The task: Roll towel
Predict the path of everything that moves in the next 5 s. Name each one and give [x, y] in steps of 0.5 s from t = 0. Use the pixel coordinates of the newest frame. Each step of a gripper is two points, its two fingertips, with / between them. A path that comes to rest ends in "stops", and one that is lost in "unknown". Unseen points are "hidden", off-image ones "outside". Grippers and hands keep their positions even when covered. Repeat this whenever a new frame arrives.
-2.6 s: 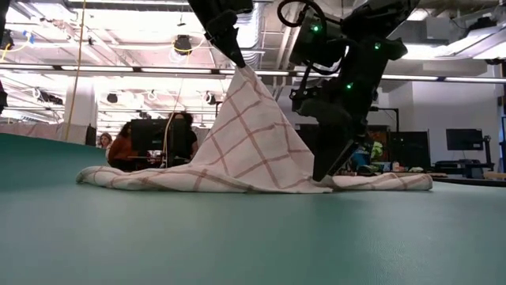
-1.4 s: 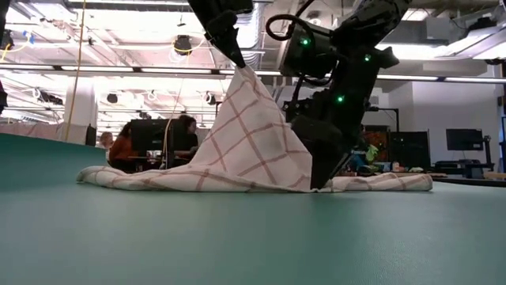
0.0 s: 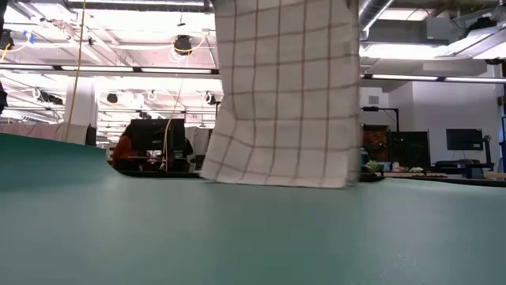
white checked towel: [285, 91] [277, 81] [269, 82] [271, 86] [257, 75] [254, 83] [253, 95] [253, 109] [251, 132] [249, 155] [249, 157]
robot's left gripper: outside outside outside [198, 7]/[198, 7] outside [202, 6]/[202, 6] [203, 12]/[203, 12] [182, 41]/[182, 41] [165, 103]/[165, 103] [157, 106]/[163, 106] [136, 88]/[136, 86]
robot's right gripper: outside outside outside outside outside outside outside outside [316, 35]/[316, 37] [307, 71]/[306, 72] [304, 92]/[303, 93]

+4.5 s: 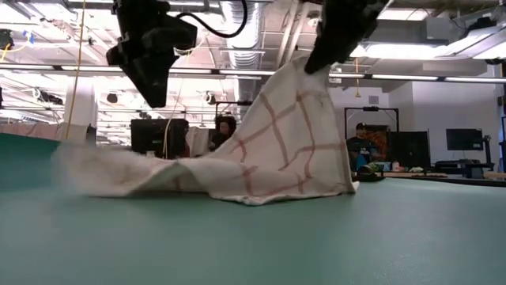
white checked towel: [249, 155] [249, 157] [249, 159] [249, 159] [249, 159] [246, 158] [238, 157] [229, 155] [223, 161] [221, 162] [220, 163]
robot's left gripper: [157, 106]/[163, 106] [136, 88]/[136, 86] [101, 136]/[93, 135] [81, 164]/[68, 167] [84, 176]/[71, 181] [83, 180]/[83, 180] [144, 92]/[144, 92] [156, 78]/[156, 78] [159, 84]/[159, 84] [160, 89]/[160, 89] [159, 91]/[159, 91]
robot's right gripper: [307, 71]/[306, 72] [304, 92]/[303, 93] [303, 92]/[303, 92] [304, 92]/[303, 93] [304, 93]/[304, 94] [304, 93]/[304, 94] [281, 75]/[281, 76] [240, 111]/[240, 112] [253, 123]/[246, 129] [269, 154]/[248, 152] [239, 174]/[228, 160]

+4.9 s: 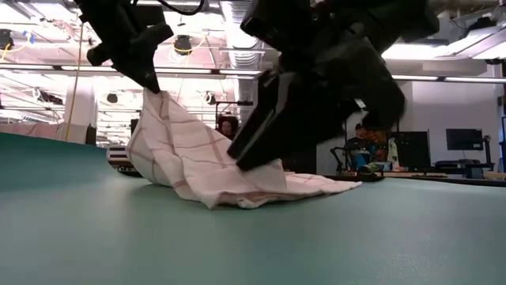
white checked towel: [220, 163] [221, 164] [231, 146] [255, 101] [248, 60] [243, 60] [245, 69] [240, 86] [234, 118] [228, 149] [238, 171]
robot's left gripper: [159, 91]/[159, 91] [159, 91]/[159, 91] [159, 91]/[159, 91] [171, 8]/[171, 8] outside outside outside outside outside [138, 38]/[138, 38] [152, 106]/[154, 106]
robot's right gripper: [240, 162]/[230, 151] [253, 219]/[242, 194] [273, 195]/[273, 194] outside outside outside outside outside outside [309, 70]/[309, 70] [306, 102]/[307, 102]

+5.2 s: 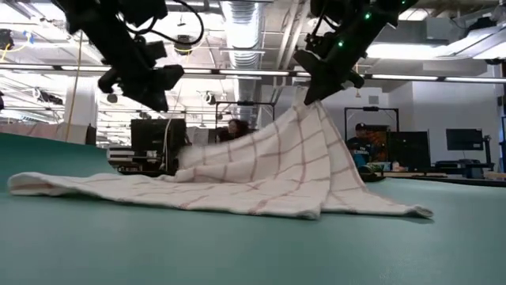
white checked towel: [247, 177] [225, 188] [225, 188] [225, 188] [226, 188] [225, 188] [218, 190] [217, 188] [218, 185] [213, 169] [200, 149]
robot's left gripper: [162, 107]/[167, 107] [180, 115]/[186, 109] [142, 100]/[141, 95] [125, 60]/[121, 50] [100, 54]/[94, 43] [96, 56]/[91, 45] [92, 61]/[87, 51] [85, 64]/[78, 54] [85, 65]/[79, 55] [31, 79]/[30, 78] [26, 160]/[26, 160]
robot's right gripper: [305, 102]/[308, 103] [323, 122]/[334, 122] [317, 91]/[310, 102] [285, 122]/[271, 122] [296, 215]/[283, 198] [266, 175]/[265, 174] [280, 139]/[254, 133] [278, 220]/[250, 193] [263, 204]/[260, 201] [220, 110]/[220, 110] [209, 40]/[209, 40]

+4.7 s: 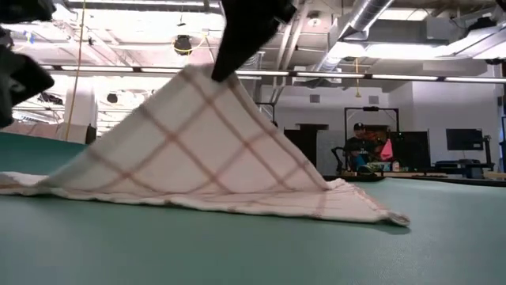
white checked towel: [210, 160] [194, 142] [204, 144] [224, 159] [229, 171] [229, 179] [231, 180] [226, 190] stops
robot's left gripper: outside [47, 161]/[47, 161] [35, 181]/[35, 181] [21, 190]/[21, 190] [17, 191]/[17, 191] [16, 192]/[16, 192] [16, 192]/[16, 192] [16, 192]/[16, 192] [16, 192]/[16, 192] [13, 193]/[13, 193] [12, 194]/[12, 194]
robot's right gripper: [217, 81]/[218, 80] [209, 31]/[209, 31] [245, 43]/[245, 43] [300, 83]/[300, 83] [325, 115]/[325, 114] [347, 152]/[345, 151] [361, 157]/[354, 153] [386, 162]/[365, 153] [386, 158]/[357, 144] [386, 186]/[348, 165] [368, 175]/[332, 153]

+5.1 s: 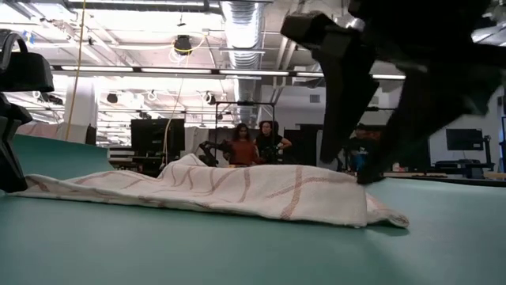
robot's left gripper: [12, 194]/[12, 194] [9, 195]/[9, 195] outside [1, 159]/[1, 159] [23, 167]/[23, 167] [22, 168]/[22, 168] [22, 168]/[22, 168] [22, 171]/[22, 171] outside [16, 184]/[16, 184] [22, 194]/[22, 194]
robot's right gripper: [365, 183]/[327, 160] [355, 192]/[326, 173] [350, 176]/[349, 176] [356, 176]/[344, 168] [404, 197]/[347, 173] [380, 213]/[329, 187] [338, 193]/[335, 191] [361, 167]/[360, 167] [350, 163]/[350, 162] stops

